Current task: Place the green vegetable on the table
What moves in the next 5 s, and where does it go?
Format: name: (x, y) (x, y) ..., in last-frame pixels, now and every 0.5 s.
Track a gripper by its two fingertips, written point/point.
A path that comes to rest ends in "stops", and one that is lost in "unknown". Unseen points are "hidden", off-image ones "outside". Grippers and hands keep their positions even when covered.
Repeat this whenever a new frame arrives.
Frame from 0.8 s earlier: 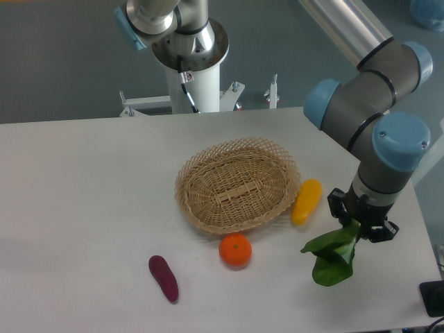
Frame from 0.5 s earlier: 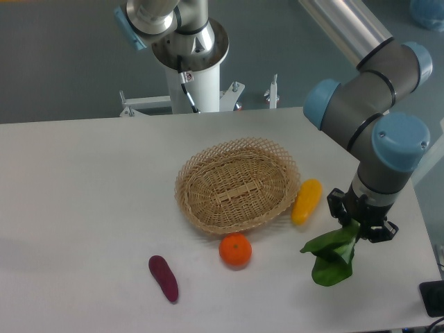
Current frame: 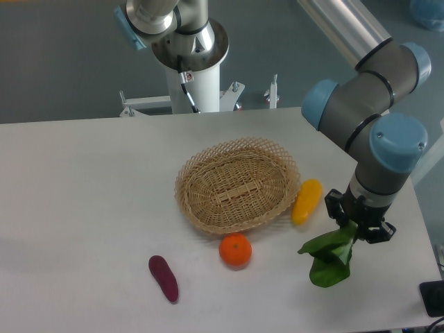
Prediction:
green bok choy: (335, 251) (317, 260) (256, 255) (192, 240) (151, 212) (126, 201) (126, 210) (128, 216) stops
gripper: (356, 240)/(343, 231) (341, 248)/(327, 239) (277, 243)/(264, 233) (217, 234)/(206, 224) (175, 212)/(167, 202) (144, 201)/(137, 190) (142, 197)/(132, 179) (143, 209)/(128, 179) (228, 228)/(200, 201) (321, 244)/(285, 219) (384, 242)/(345, 219)

